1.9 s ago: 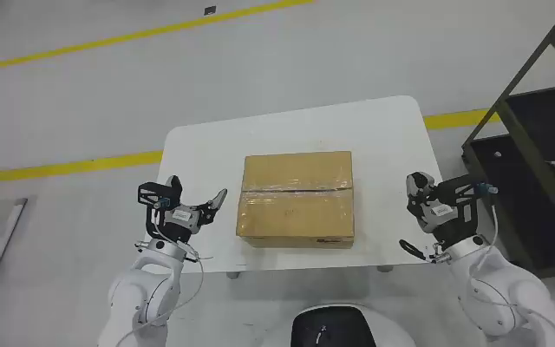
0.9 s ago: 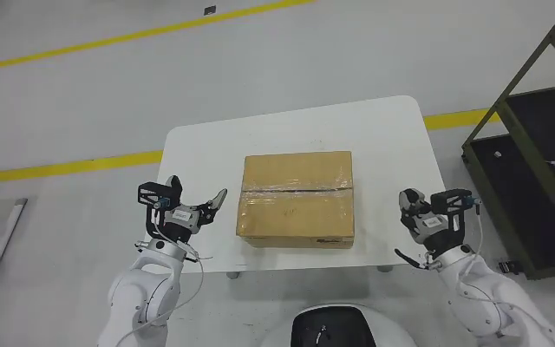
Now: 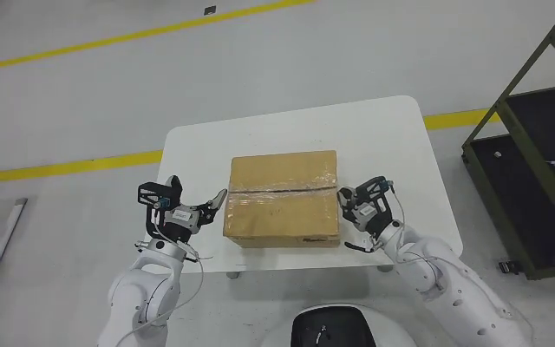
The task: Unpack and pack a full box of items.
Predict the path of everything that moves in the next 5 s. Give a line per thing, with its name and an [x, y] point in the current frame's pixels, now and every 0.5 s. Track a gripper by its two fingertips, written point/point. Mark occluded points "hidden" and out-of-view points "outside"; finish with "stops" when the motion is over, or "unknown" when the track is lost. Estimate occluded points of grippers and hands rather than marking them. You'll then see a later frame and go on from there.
clear packing tape strip: [282, 189] [282, 189] [282, 189] [282, 189] [282, 189] [282, 189] [280, 189] [261, 185] [231, 173] [198, 173] [182, 176]
robot's left gripper: [173, 179]/[229, 192] [241, 179]/[288, 218] [257, 179]/[302, 220] [294, 166]/[329, 215] [314, 178]/[324, 202] [316, 179]/[322, 203] [319, 186]/[319, 188] [301, 166]/[302, 166] [233, 143]/[233, 143] [162, 151]/[162, 151] [134, 154]/[135, 154]
robot's right gripper: [337, 193]/[338, 193] [358, 193]/[358, 193] [387, 198]/[387, 198] [389, 200]/[389, 200] [394, 201]/[394, 201] [393, 200]/[394, 200] [394, 200]/[395, 200] [391, 198]/[391, 198] [379, 185]/[379, 185] [336, 187]/[337, 187] [326, 188]/[327, 187]

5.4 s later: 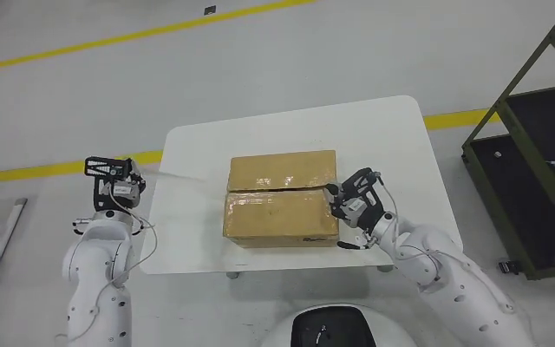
brown cardboard box: [282, 199] [282, 199] [282, 199] [282, 199] [282, 199] [282, 199] [282, 199] [282, 199] [282, 199] [287, 203] [293, 209]
clear packing tape strip: [173, 177] [179, 192] [192, 198] [205, 196] [207, 200] [209, 204] stops
robot's left gripper: [130, 160]/[134, 161] [73, 172]/[137, 175] [53, 170]/[123, 168] [122, 148]/[184, 163] [238, 163]/[281, 209] [272, 165]/[303, 213] [270, 152]/[288, 196] [275, 157]/[285, 194] [271, 150]/[281, 194] [283, 167]/[283, 170] [296, 179]/[296, 180]
robot's right gripper: [323, 189]/[323, 189] [322, 189]/[322, 189] [321, 190]/[321, 190] [334, 177]/[334, 177] [382, 179]/[382, 179] [389, 189]/[390, 189] [392, 192]/[392, 192] [394, 192]/[394, 192] stops

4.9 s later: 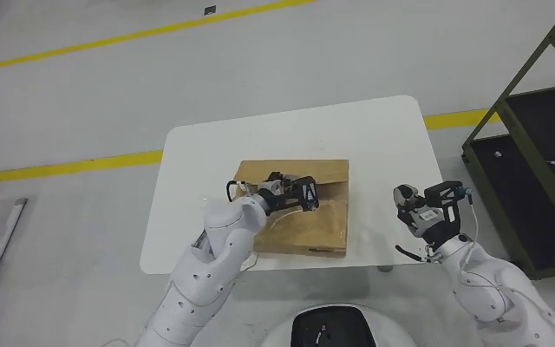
robot's left gripper: [292, 176]/[292, 177] [299, 140]/[305, 178] [323, 101]/[321, 152] [330, 99]/[322, 147] [343, 110]/[327, 155] [341, 102]/[336, 152] [291, 136]/[310, 191] [277, 157]/[302, 212] stops
robot's right gripper: [394, 189]/[394, 189] [399, 188]/[400, 187] [407, 191]/[407, 190] [410, 192]/[411, 192] [412, 193]/[412, 193] [410, 190]/[410, 190] [373, 219]/[373, 219] [364, 237]/[384, 206] [351, 219]/[365, 197] [342, 214]/[350, 204] [338, 219]/[347, 208]

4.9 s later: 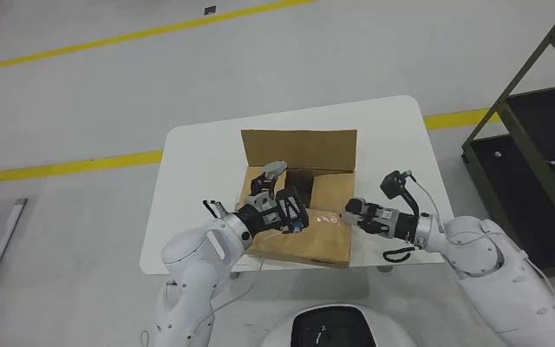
brown cardboard box: [298, 200] [297, 200] [296, 201] [294, 189] [293, 182] [292, 182] [293, 180] [298, 187] [300, 193] [300, 193] [295, 192]
robot's left gripper: [277, 157]/[302, 212] [277, 157]/[302, 212] [278, 157]/[302, 212] [270, 146]/[301, 201] [260, 137]/[286, 187] [271, 148]/[289, 200] [286, 156]/[298, 212] [305, 179]/[312, 237] [289, 191]/[298, 248] [282, 174]/[297, 231] [276, 163]/[296, 216]
robot's right gripper: [339, 218]/[348, 207] [335, 228]/[342, 215] [331, 234]/[333, 230] [342, 200]/[342, 200] [337, 214]/[337, 213] [342, 204]/[342, 203] [344, 219]/[367, 175] [367, 201]/[388, 169] [341, 217]/[341, 217] [355, 195]/[355, 195] [361, 198]/[361, 198]

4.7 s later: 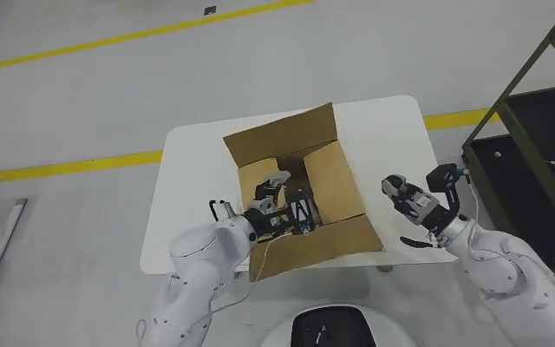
brown cardboard box: [300, 192] [291, 193] [290, 193] [288, 193] [289, 192] [289, 189] [286, 190] stops
robot's left gripper: [280, 167]/[298, 223] [270, 163]/[291, 215] [263, 167]/[284, 214] [255, 170]/[276, 215] [255, 177]/[265, 196] [244, 168]/[256, 185] [195, 150]/[229, 191] [174, 162]/[206, 200] [179, 170]/[209, 208] [184, 145]/[222, 184] [273, 150]/[304, 201]
robot's right gripper: [381, 181]/[381, 180] [350, 205]/[350, 205] [357, 188]/[357, 188] [334, 199]/[334, 199] [333, 200]/[333, 200] [334, 197]/[335, 196] [333, 198]/[333, 197] [334, 198]/[335, 198] [334, 199]/[334, 199] [351, 181]/[351, 181] [381, 189]/[381, 188]

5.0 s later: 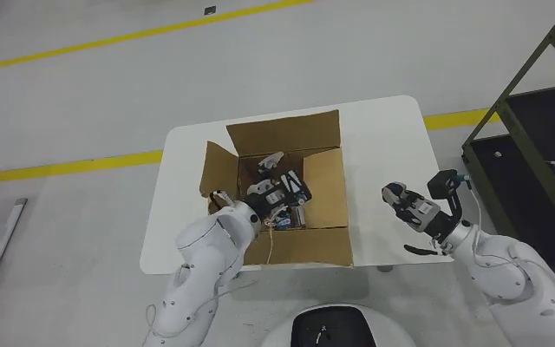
robot's left gripper: [273, 150]/[304, 201] [294, 157]/[321, 212] [297, 166]/[339, 203] [299, 173]/[340, 201] [293, 190]/[328, 188] [300, 201]/[332, 192] [310, 202]/[338, 190] [329, 188]/[357, 181] [367, 202]/[402, 210] [367, 204]/[403, 211] [366, 208]/[402, 216]
robot's right gripper: [381, 189]/[381, 188] [380, 191]/[381, 191] [377, 193]/[377, 193] [373, 199]/[374, 199] [366, 205]/[367, 205] [354, 211]/[354, 211] [346, 212]/[346, 212] [371, 194]/[391, 183] [419, 180]/[438, 174] [395, 175]/[405, 172] [382, 177]/[384, 177]

